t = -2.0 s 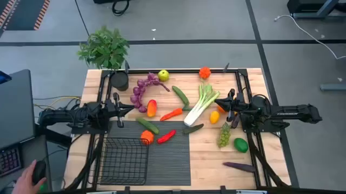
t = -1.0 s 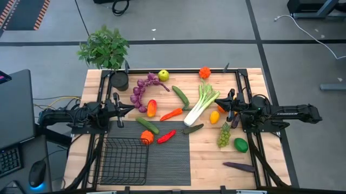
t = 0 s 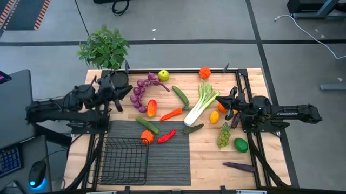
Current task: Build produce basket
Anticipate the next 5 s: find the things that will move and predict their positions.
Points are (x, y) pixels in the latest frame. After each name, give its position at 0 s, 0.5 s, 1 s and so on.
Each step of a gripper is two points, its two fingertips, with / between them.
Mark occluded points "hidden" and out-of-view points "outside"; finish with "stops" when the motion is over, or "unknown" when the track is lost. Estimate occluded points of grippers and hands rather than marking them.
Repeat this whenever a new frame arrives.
orange carrot: (175, 113) (175, 113) (175, 113) (175, 113) (175, 113) (175, 113) (175, 113) (175, 113) (174, 113) (174, 113) (168, 113)
robot's left gripper: (134, 86)/(134, 87) (131, 68)/(132, 69) (140, 84)/(142, 87) (135, 93)/(143, 99) (141, 101)/(151, 105) (145, 96)/(154, 100) (144, 87)/(151, 92) (138, 88)/(145, 94) (138, 92)/(144, 96) (132, 94)/(140, 98) (129, 92)/(136, 96)
robot's right gripper: (216, 96)/(216, 96) (223, 78)/(223, 77) (193, 78)/(194, 77) (178, 76)/(178, 75) (179, 76)/(179, 75) (180, 94)/(182, 88) (175, 110)/(177, 102) (177, 118)/(177, 110) (177, 114)/(177, 106) (178, 116)/(178, 109) (176, 118)/(177, 114)

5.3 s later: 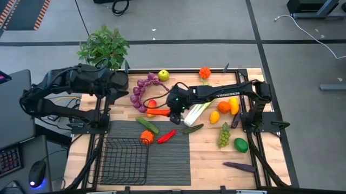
orange carrot: (163, 113) (156, 121) (148, 129) (141, 137) (139, 121) (139, 107) (136, 107) (127, 122) (125, 144) (128, 153) (129, 153)
robot's left gripper: (124, 87)/(129, 93) (123, 85)/(127, 93) (130, 83)/(131, 89) (131, 103)/(130, 111) (129, 98)/(125, 110) (140, 95)/(142, 106) (140, 99)/(141, 102) (129, 115)/(130, 118) (124, 136)/(124, 141) (128, 134)/(130, 147) (156, 122)/(158, 133)
robot's right gripper: (167, 116)/(168, 112) (153, 119)/(155, 115) (149, 134)/(150, 129) (145, 141)/(146, 136) (141, 126)/(143, 121) (139, 109)/(141, 105) (139, 108)/(142, 104) (147, 125)/(150, 117) (168, 127)/(171, 118) (179, 122)/(182, 113) (185, 120)/(190, 112)

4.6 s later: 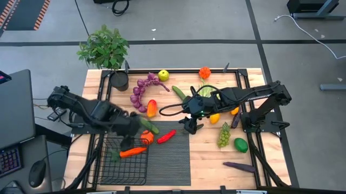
robot's left gripper: (133, 131)/(135, 143) (157, 122)/(159, 133) (167, 129)/(168, 140) (166, 131)/(169, 140) (165, 134)/(167, 138) (167, 131)/(168, 132) (145, 130)/(146, 131) (157, 120)/(160, 125) (160, 127)/(167, 136) (166, 130)/(174, 137) (167, 135)/(173, 140)
robot's right gripper: (180, 122)/(183, 113) (188, 121)/(194, 114) (207, 128)/(214, 122) (215, 132)/(222, 125) (216, 130)/(222, 123) (214, 128)/(221, 120) (212, 125)/(220, 118) (210, 128)/(217, 121) (217, 141)/(224, 134) (224, 147)/(230, 138) (226, 145)/(232, 137)

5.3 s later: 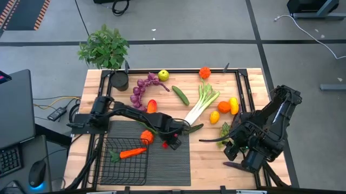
red chili pepper: (170, 139) (156, 144) (142, 149) (135, 150) stops
robot's left gripper: (169, 141)/(171, 143) (163, 136)/(165, 139) (136, 148)/(136, 153) (123, 149)/(124, 157) (124, 149)/(126, 162) (145, 125)/(148, 139) (160, 108)/(167, 118) (161, 104)/(169, 111) (161, 105)/(169, 112) stops
robot's right gripper: (223, 142)/(230, 134) (224, 141)/(231, 134) (213, 140)/(220, 133) (200, 139)/(205, 131) (196, 137)/(200, 127) (194, 134)/(196, 123) (198, 131)/(197, 120) (202, 131)/(200, 121) (198, 130)/(197, 125) (197, 134)/(197, 133) (195, 136)/(194, 127)

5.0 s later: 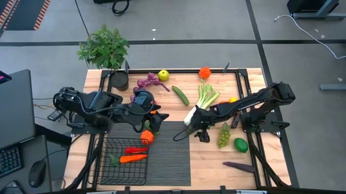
dark green zucchini: (195, 128) (197, 130) (197, 134) (183, 129) (180, 117) (180, 106) (181, 107) (172, 113) (147, 138) hidden hidden
robot's left gripper: (161, 107)/(169, 115) (162, 109)/(170, 116) (163, 109)/(171, 116) (151, 110)/(160, 118) (159, 103)/(169, 103) (176, 101)/(186, 101) (180, 98)/(187, 99) (173, 104)/(179, 107) (147, 127)/(150, 132) (127, 145)/(128, 152) (123, 156)/(125, 168)
robot's right gripper: (195, 136)/(194, 127) (201, 137)/(201, 127) (201, 135)/(201, 131) (184, 133)/(184, 132) (180, 117)/(179, 116) (180, 111)/(180, 110) (180, 110)/(180, 109) (180, 114)/(180, 111) (197, 127)/(201, 124) (210, 135)/(215, 133) (224, 141)/(230, 138)

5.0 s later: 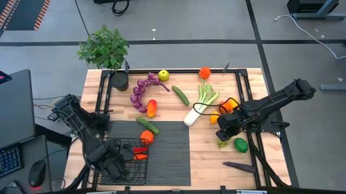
green grape bunch: (224, 136) (224, 136) (223, 136) (215, 133) (207, 131) (200, 128) (195, 117) (195, 109) (196, 108) stops
robot's left gripper: (123, 156)/(125, 168) (129, 150)/(132, 163) (139, 142)/(144, 154) (143, 135)/(149, 145) (153, 119)/(161, 127) (161, 102)/(171, 106) (174, 105)/(183, 109) (183, 108)/(192, 113) (192, 109)/(201, 112) (195, 108)/(203, 113) (195, 107)/(202, 110)
robot's right gripper: (224, 141)/(230, 138) (225, 135)/(234, 130) (220, 137)/(232, 135) (210, 133)/(220, 131) (209, 130)/(215, 128) (193, 124)/(195, 124) (192, 109)/(192, 110) (192, 105)/(192, 105) (193, 104)/(192, 104) (194, 100)/(193, 101) (195, 100)/(193, 101)

